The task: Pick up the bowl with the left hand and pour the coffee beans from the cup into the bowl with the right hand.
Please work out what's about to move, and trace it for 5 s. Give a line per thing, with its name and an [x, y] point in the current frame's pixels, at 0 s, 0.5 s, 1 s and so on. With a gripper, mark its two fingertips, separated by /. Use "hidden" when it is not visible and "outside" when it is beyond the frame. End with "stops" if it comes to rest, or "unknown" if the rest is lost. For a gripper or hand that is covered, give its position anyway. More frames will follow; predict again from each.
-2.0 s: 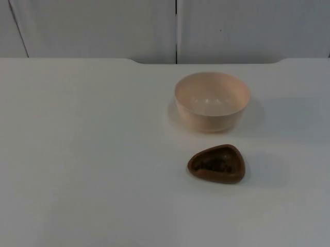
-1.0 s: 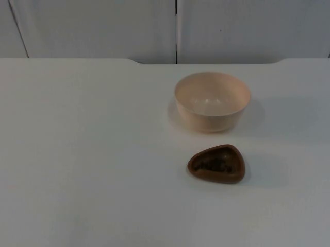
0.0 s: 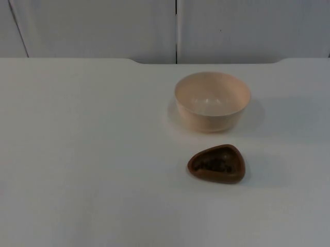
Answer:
robot's left gripper: outside outside outside outside outside/[56, 10] [66, 15]/[120, 3] [103, 23]/[153, 12] [136, 42]/[183, 36] [146, 54]/[191, 48] [149, 85]/[191, 77] [156, 96]/[195, 86]

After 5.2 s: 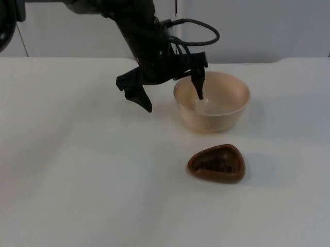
pink plastic bowl: [212, 102] [212, 102] [212, 102] [211, 101] [207, 74] [200, 63] [187, 69] [163, 101] [138, 138] [123, 155] [119, 155]
robot's left gripper: [156, 104]/[195, 94] [160, 104]/[193, 96] [169, 102]/[184, 97] [175, 101]/[176, 101] [168, 69]/[169, 69] [158, 67]/[159, 67] [147, 63]/[148, 62] [117, 91]/[118, 91] [89, 138]/[90, 138] [77, 145]/[77, 145] [74, 142]/[74, 142]

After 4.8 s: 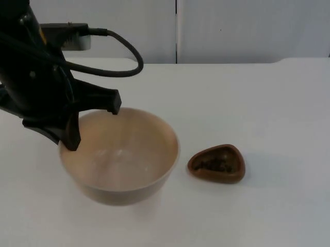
pink plastic bowl: [119, 156] [119, 154] [116, 152] [116, 150] [117, 146] [119, 144] stops
robot's left gripper: [73, 143]/[74, 143] [74, 141]/[74, 141] [69, 139]/[69, 139] [69, 138]/[69, 138] [72, 134]/[72, 134] [72, 133]/[73, 133] stops
robot's right gripper: outside outside outside outside [294, 74]/outside [241, 92]/[294, 85] [240, 118]/[292, 112] [233, 122]/[280, 116] [226, 151]/[270, 144] [225, 152]/[264, 146] [225, 163]/[263, 157]

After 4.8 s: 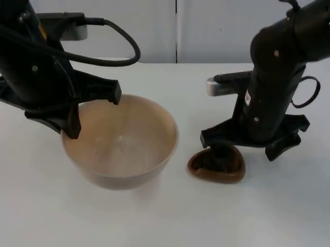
pink plastic bowl: [120, 142] [120, 142] [120, 142] [120, 142] [120, 142] [120, 142] [120, 142] [123, 139] [124, 142] [125, 145] [126, 144]
brown wooden cup: [217, 164] [217, 164] [218, 164] [216, 162] [213, 140] [248, 104] [292, 66] [292, 44] [230, 58] [196, 54] [186, 43]
coffee beans: [214, 166] [214, 166] [213, 166] [209, 164] [206, 143] [239, 108] [282, 71] [282, 49] [219, 63] [185, 61] [174, 54]
robot's left gripper: [74, 131]/[75, 131] [74, 131]/[75, 131] [74, 131]/[75, 131] [74, 131]/[75, 131] [74, 131]/[75, 131] [74, 131]/[75, 131] [75, 132]/[75, 132] [77, 132]/[77, 132] [78, 132]/[79, 132] [79, 139]/[80, 139] [82, 138]/[82, 138]
robot's right gripper: [227, 163]/[265, 156] [228, 165]/[257, 160] [232, 162]/[248, 160] [235, 159]/[242, 158] [234, 135]/[240, 135] [275, 81]/[282, 80] [318, 59]/[325, 59] [323, 31]/outside [252, 54]/[259, 52] [210, 37]/[217, 34] [198, 20]/[204, 14]

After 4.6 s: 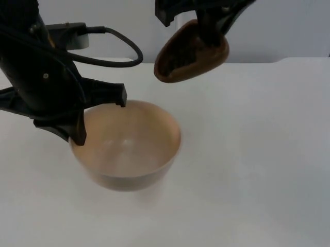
brown wooden cup: [192, 51] [184, 41] [177, 31] [174, 17] [171, 4] [165, 0] [157, 0] [157, 0] [154, 0] [162, 0] [171, 5]
coffee beans: [181, 60] [172, 52] [163, 45] [158, 35] [157, 27] [137, 136] [131, 166] stops
robot's right gripper: [211, 36]/[218, 32] [195, 14]/[201, 7] outside outside outside outside outside outside outside outside outside

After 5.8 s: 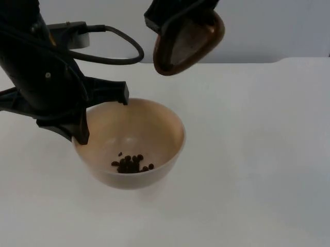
pink plastic bowl: [129, 143] [129, 143] [129, 143] [127, 140] [132, 136] [133, 146] [130, 169] [129, 173] stops
brown wooden cup: [189, 41] [195, 40] [200, 37] [214, 42] [234, 86] [245, 127] [240, 145] [235, 151] [229, 145] stops
coffee beans: [131, 165] [131, 165] [131, 165] [130, 161] [134, 158] [136, 168] [133, 190] [133, 194] stops
robot's left gripper: [83, 137]/[84, 137] [83, 137]/[84, 137] [83, 137]/[84, 137] [83, 133]/[83, 133] [85, 134]/[86, 134] [92, 148]/[92, 148] [86, 172]/[87, 172] [87, 171]/[88, 171] [87, 170]/[88, 170] [83, 170]/[93, 170] [71, 162]/[109, 160]
robot's right gripper: [200, 14]/[206, 7] [213, 22]/[219, 18] [219, 25]/[225, 23] [233, 25]/[239, 23] [252, 88]/[258, 86] [268, 117]/[274, 116] [261, 149]/[266, 149] [257, 148]/[262, 148] [248, 140]/[254, 140] [248, 140]/[254, 140] [244, 140]/[257, 140]

